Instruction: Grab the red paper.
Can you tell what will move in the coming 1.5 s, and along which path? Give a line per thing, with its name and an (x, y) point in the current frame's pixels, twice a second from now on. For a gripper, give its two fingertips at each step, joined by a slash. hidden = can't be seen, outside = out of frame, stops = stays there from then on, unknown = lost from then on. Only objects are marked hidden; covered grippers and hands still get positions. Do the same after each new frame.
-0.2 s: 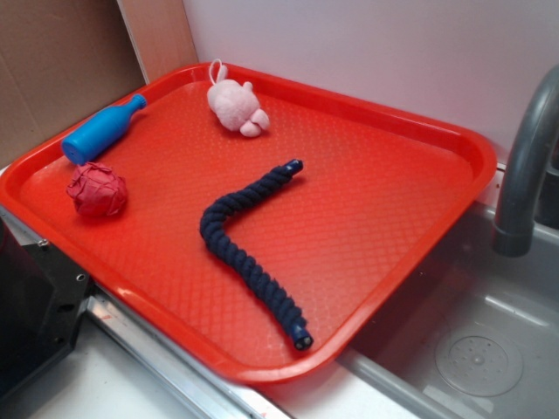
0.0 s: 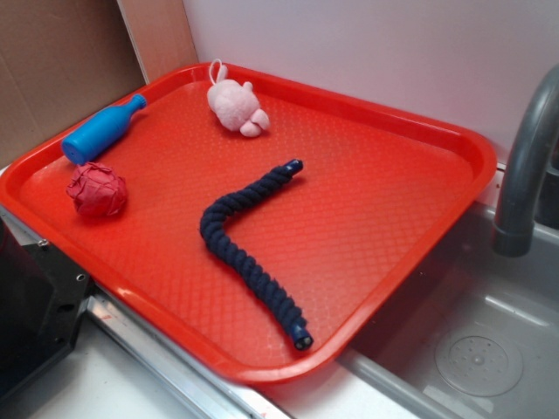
robot's right gripper: outside (6, 37)/(45, 50) (78, 97)/(113, 121) (102, 167)/(125, 200)

